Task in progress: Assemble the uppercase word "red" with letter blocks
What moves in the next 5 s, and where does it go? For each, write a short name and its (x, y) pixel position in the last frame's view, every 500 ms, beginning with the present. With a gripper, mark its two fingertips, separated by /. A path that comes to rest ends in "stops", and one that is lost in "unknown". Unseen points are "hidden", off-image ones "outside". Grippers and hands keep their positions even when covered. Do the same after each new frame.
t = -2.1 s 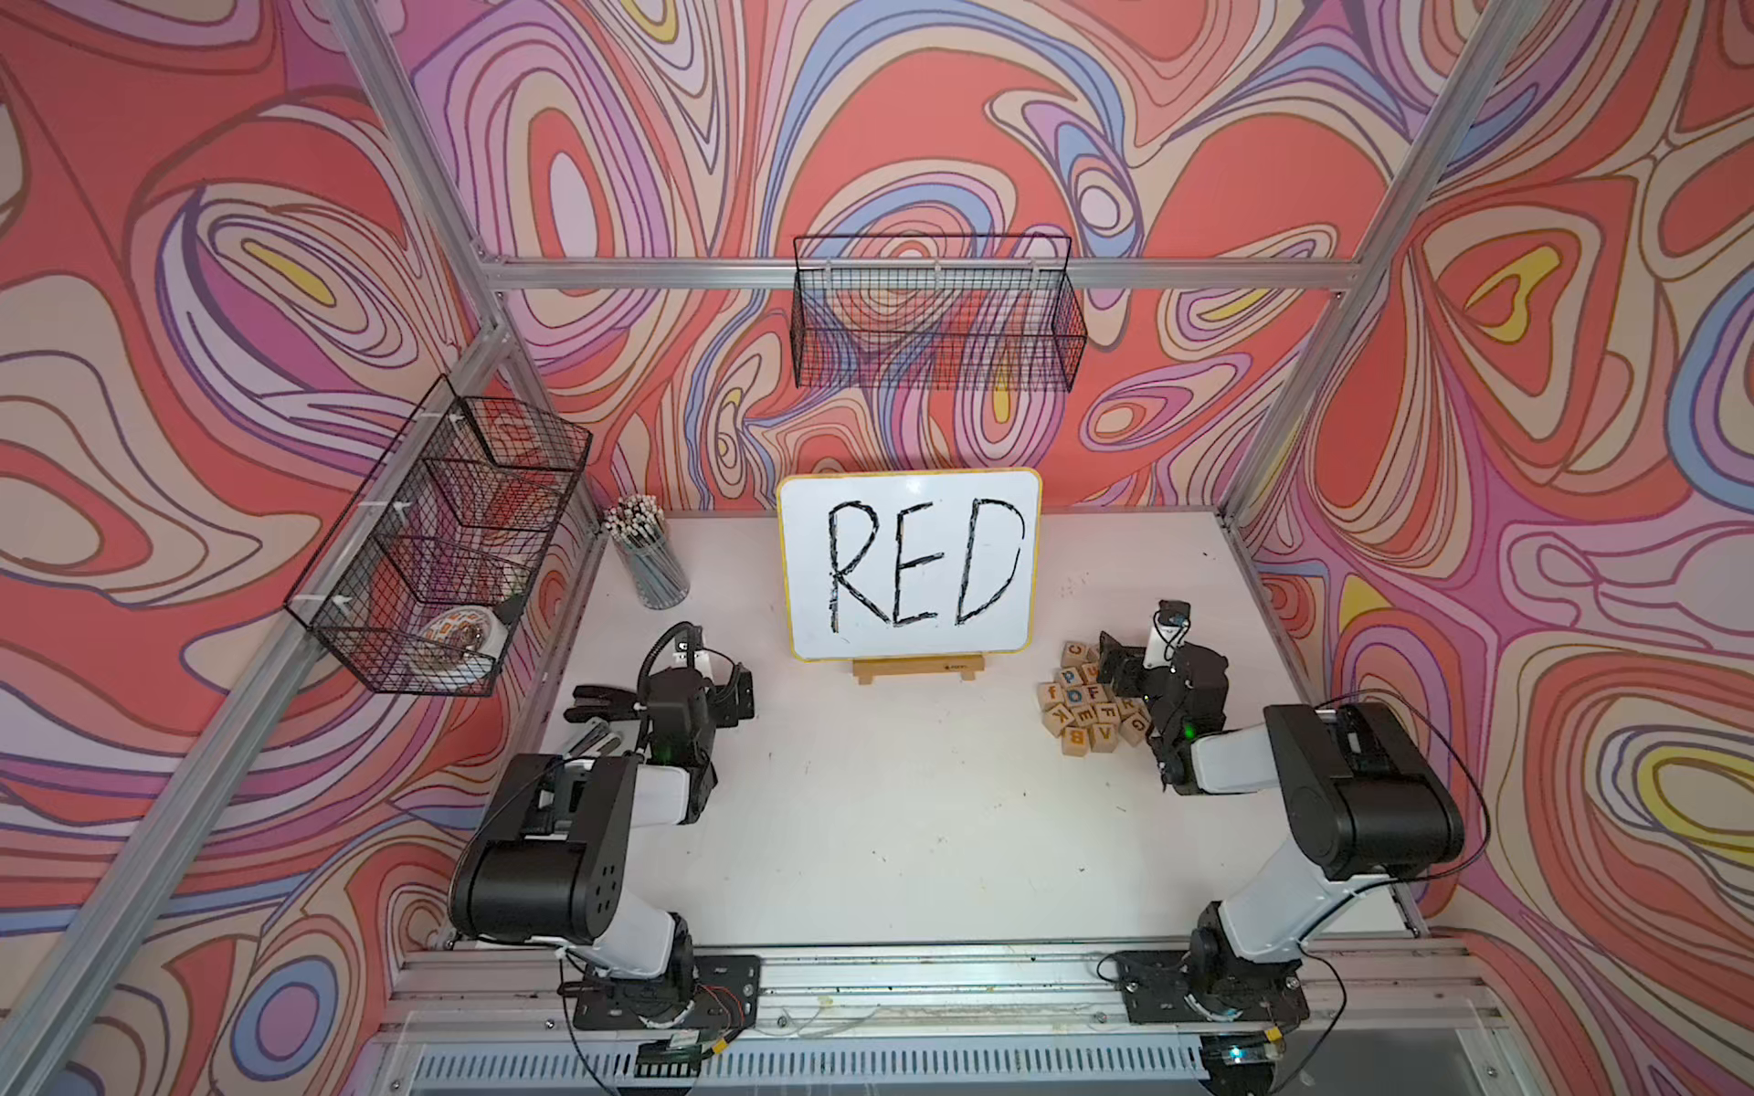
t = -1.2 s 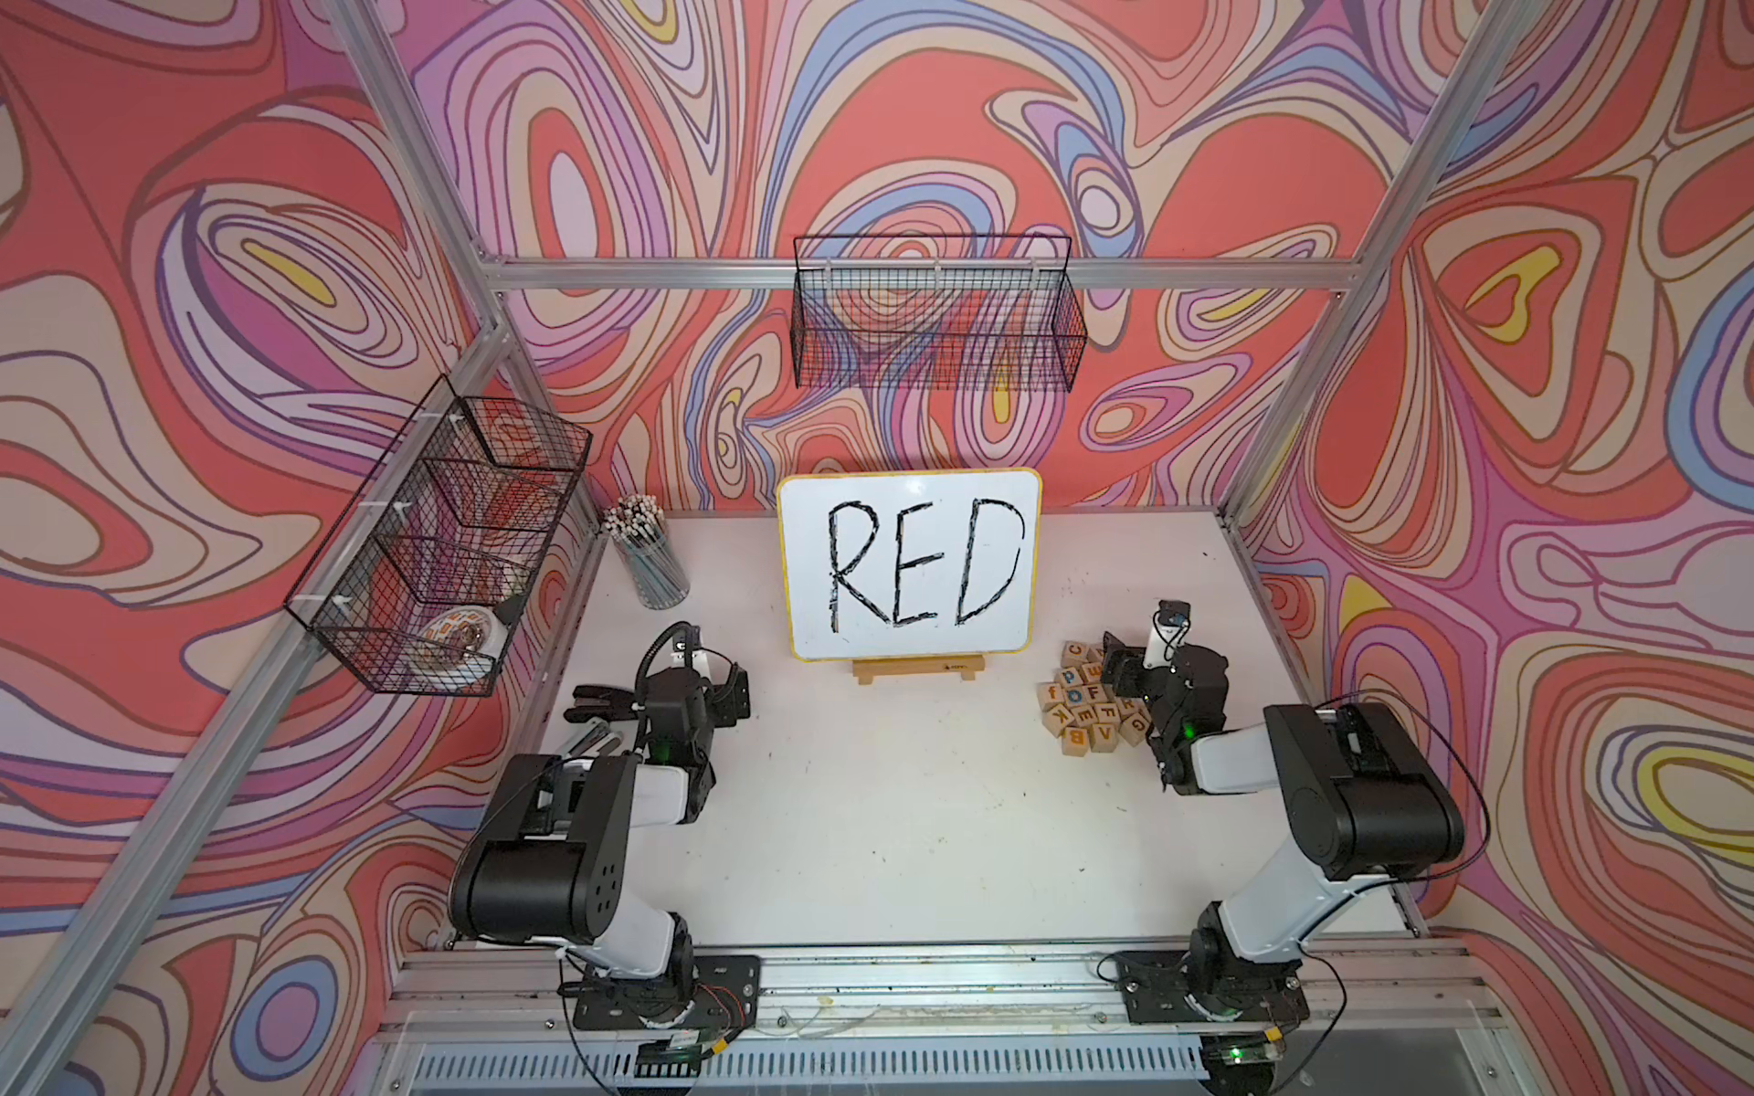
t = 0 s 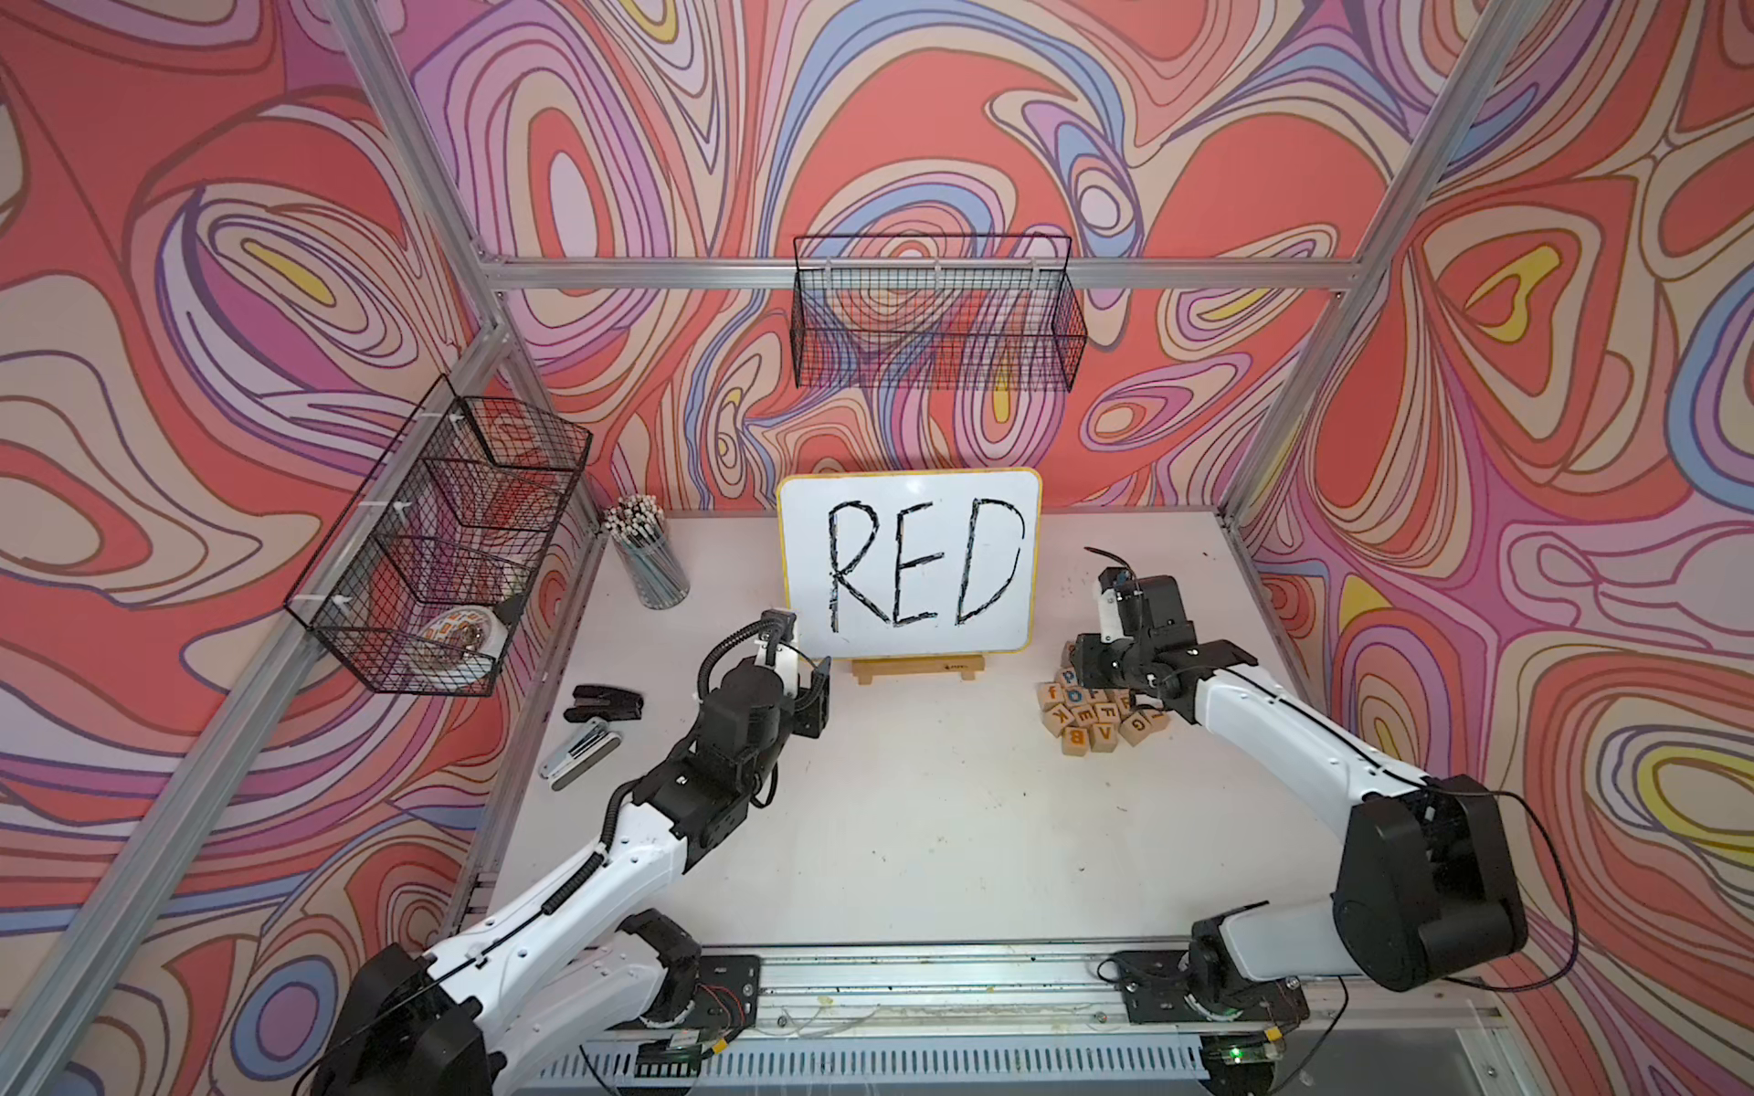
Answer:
right gripper: (1077, 666)/(1113, 669) (1088, 685)/(1124, 686) (1113, 692)/(1148, 694) stops

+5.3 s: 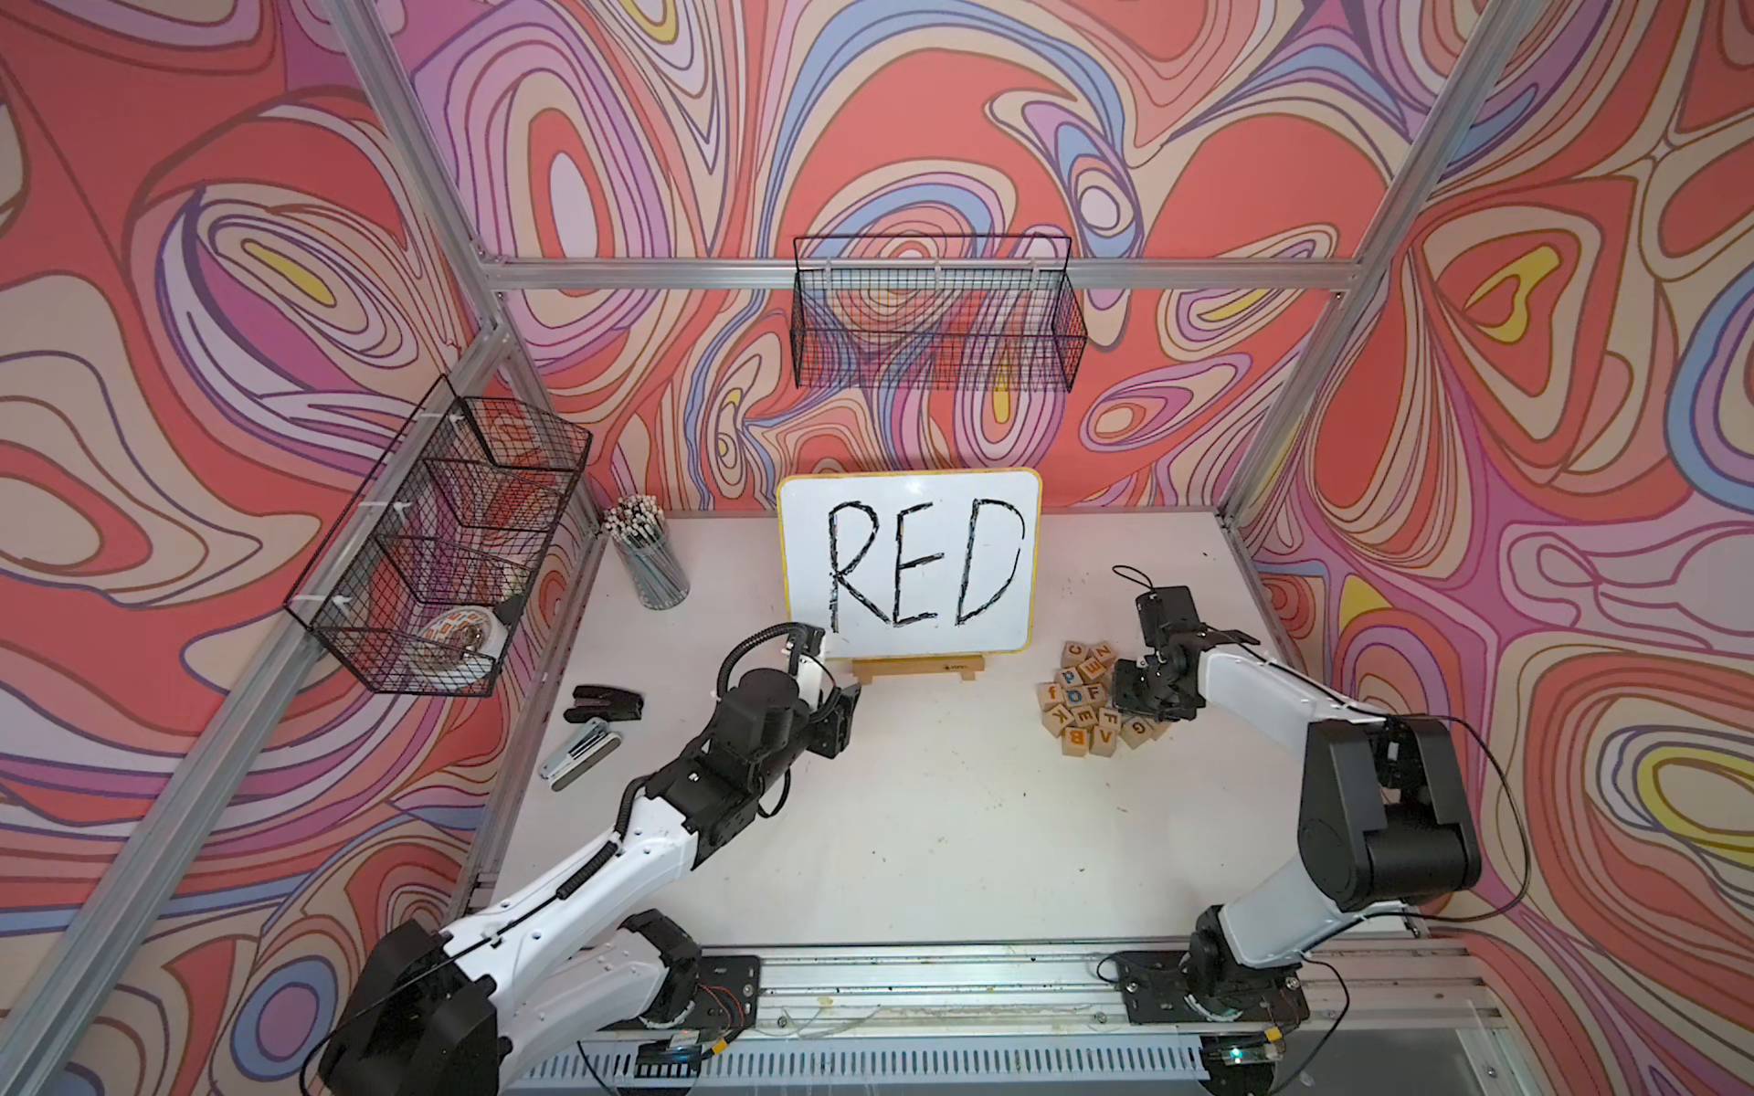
left gripper: (806, 732)/(839, 743) (778, 770)/(811, 779) (755, 796)/(788, 803) stops
right gripper: (1118, 704)/(1143, 704) (1020, 704)/(1044, 703) (912, 724)/(936, 723) (850, 740)/(874, 740) (841, 743)/(866, 743) (839, 743)/(864, 743) (839, 743)/(863, 743) (839, 743)/(863, 743) (839, 743)/(863, 743) (833, 739)/(869, 739) (841, 726)/(879, 726)

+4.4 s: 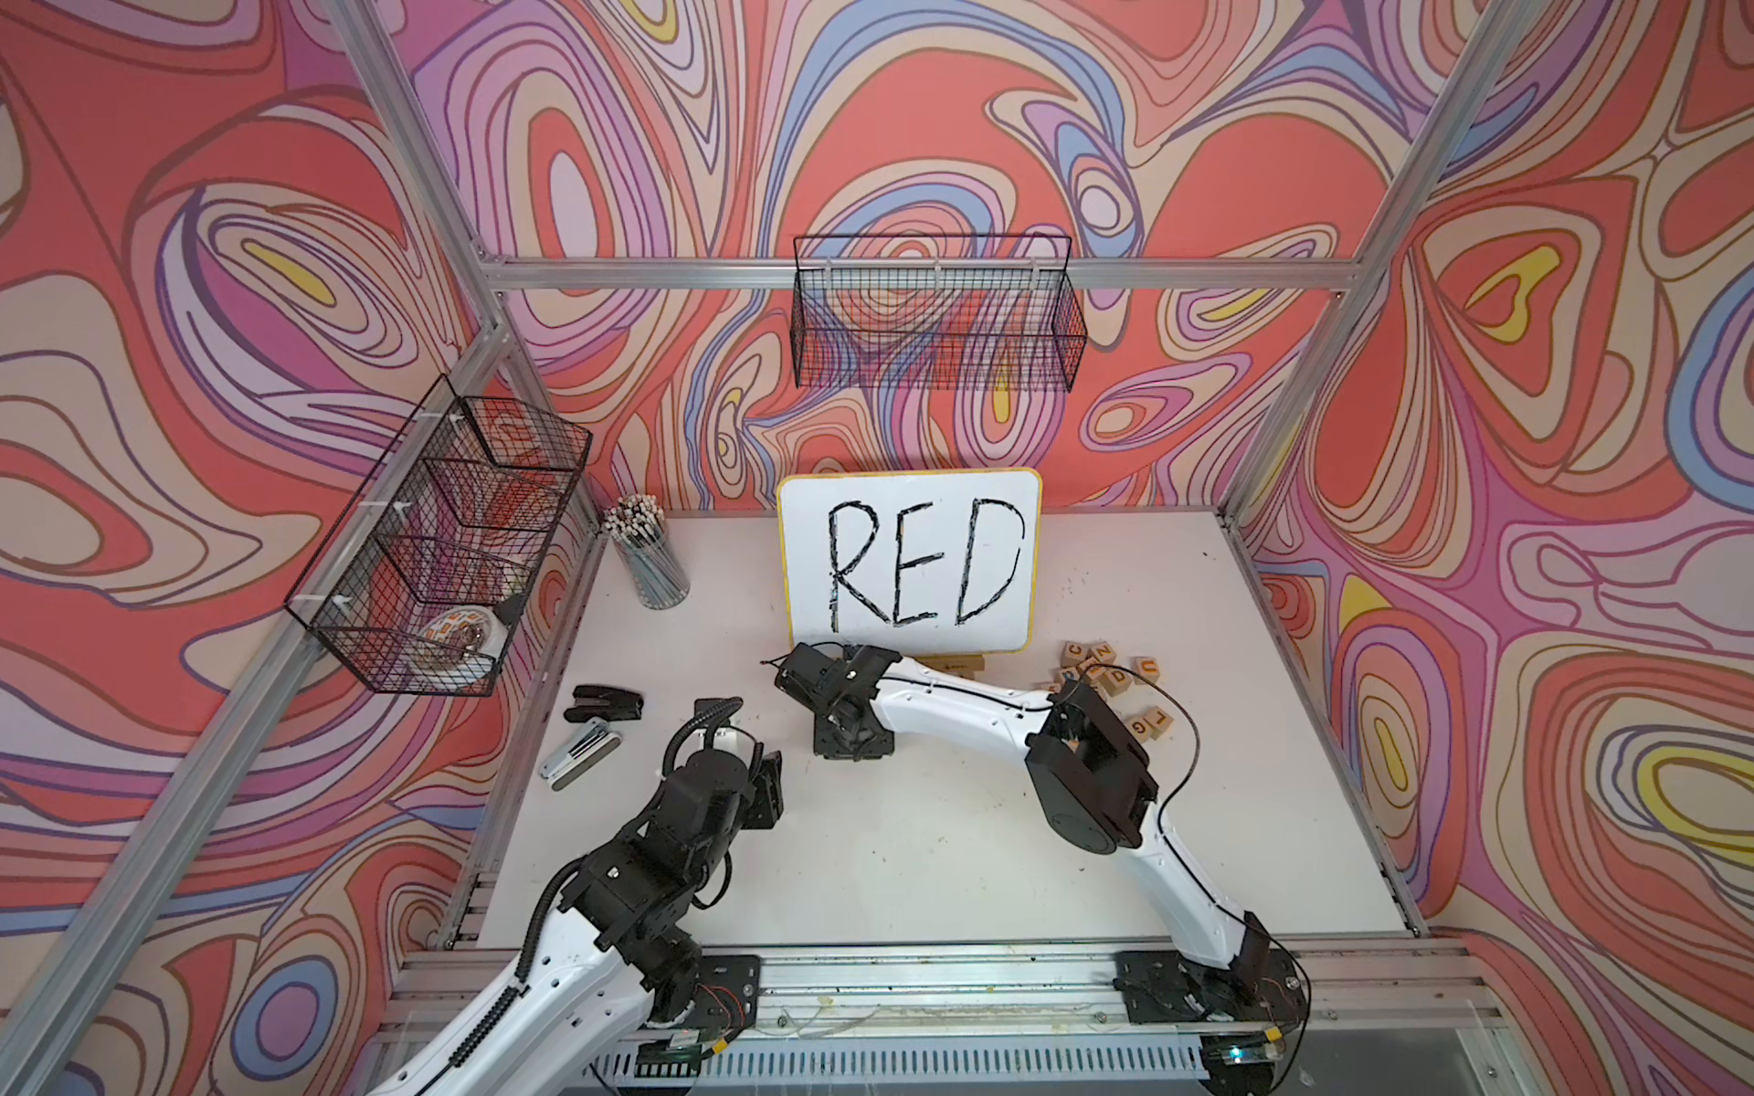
left gripper: (743, 803)/(776, 808) (743, 803)/(776, 808) (748, 800)/(781, 806) (786, 777)/(818, 786) (823, 762)/(852, 774) (848, 771)/(876, 788) (858, 768)/(886, 784) (846, 764)/(875, 779) (834, 760)/(864, 774) stops
right gripper: (833, 740)/(869, 740) (830, 737)/(869, 737) (882, 680)/(921, 680) (1006, 676)/(1041, 681) (1102, 672)/(1135, 680) (1092, 675)/(1126, 682) (1089, 701)/(1125, 702) (1083, 706)/(1119, 706) (1076, 705)/(1110, 705) stops

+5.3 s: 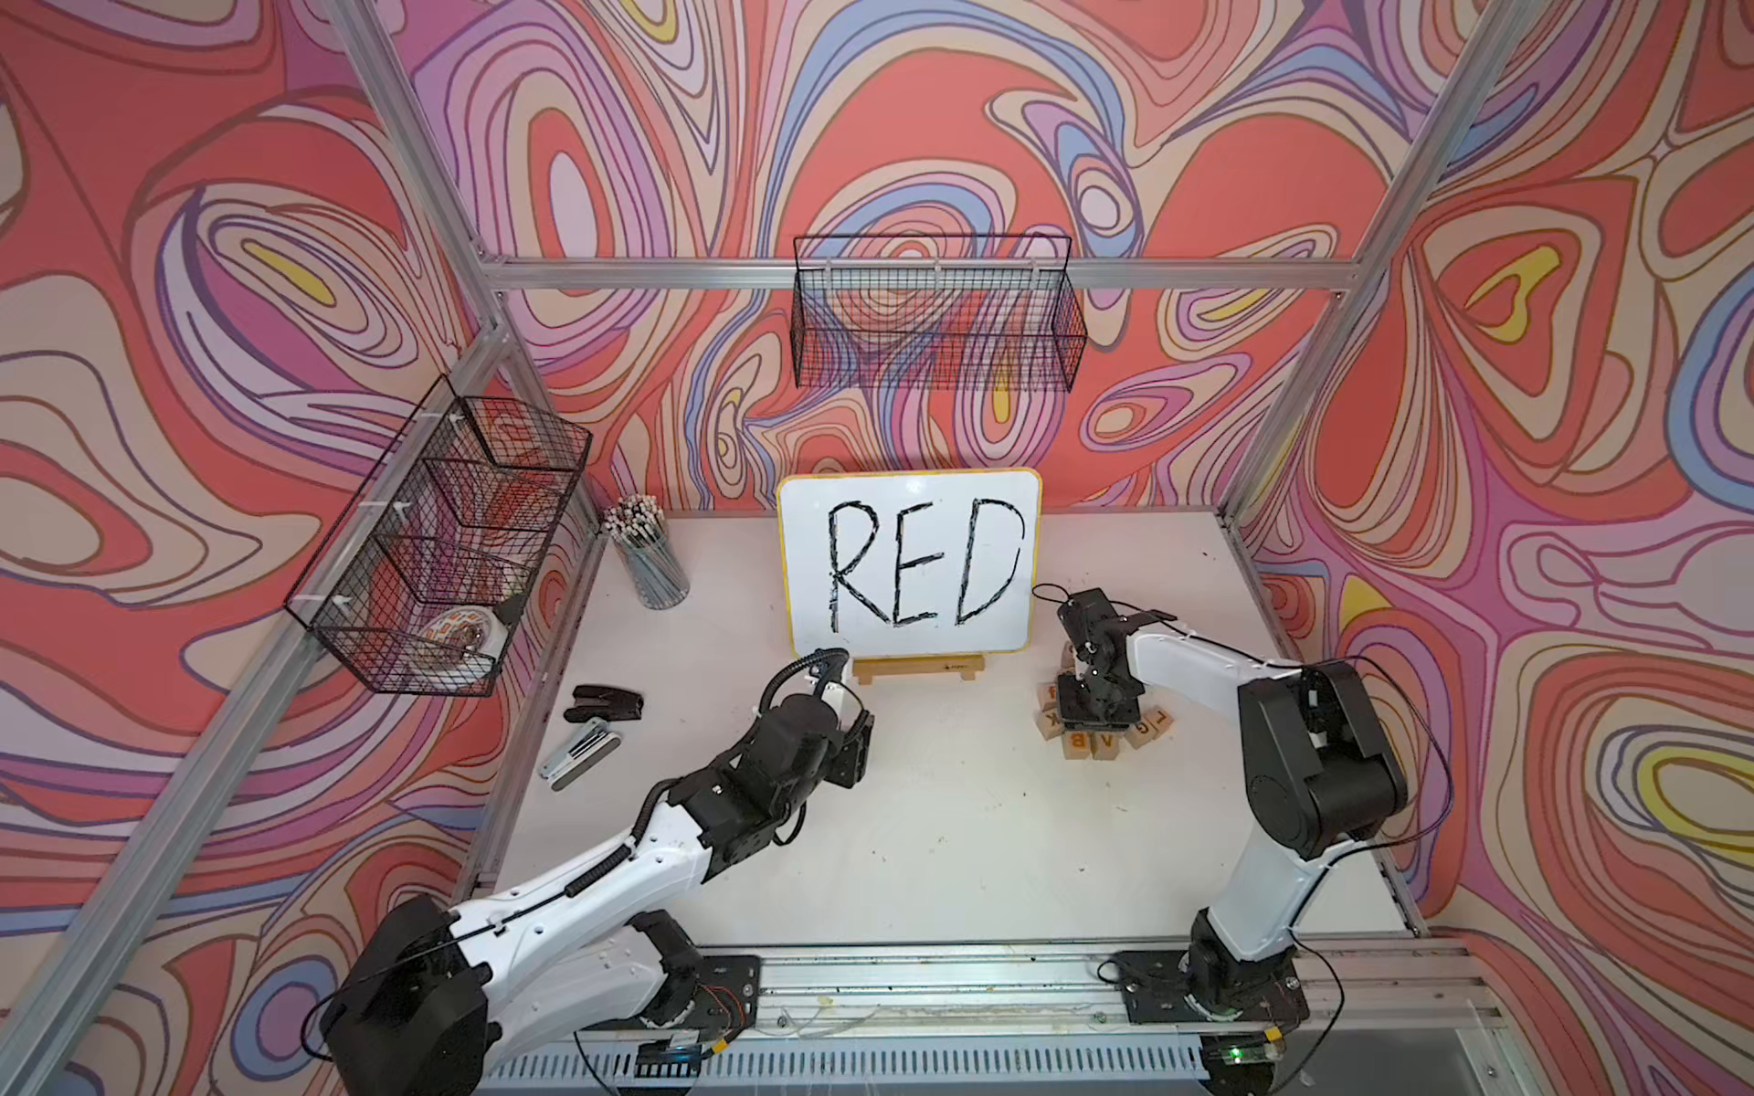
left gripper: (830, 759)/(861, 773) (827, 762)/(857, 775) (822, 762)/(852, 775) (815, 765)/(845, 776) (796, 779)/(827, 790) stops
right gripper: (1069, 715)/(1102, 715) (1076, 712)/(1100, 712) (1069, 694)/(1094, 694) (1002, 705)/(1027, 702) (937, 730)/(962, 728) (914, 738)/(938, 735) (906, 742)/(931, 740) (900, 740)/(925, 740) (897, 740)/(925, 740) (898, 735)/(930, 732) (900, 726)/(935, 719)

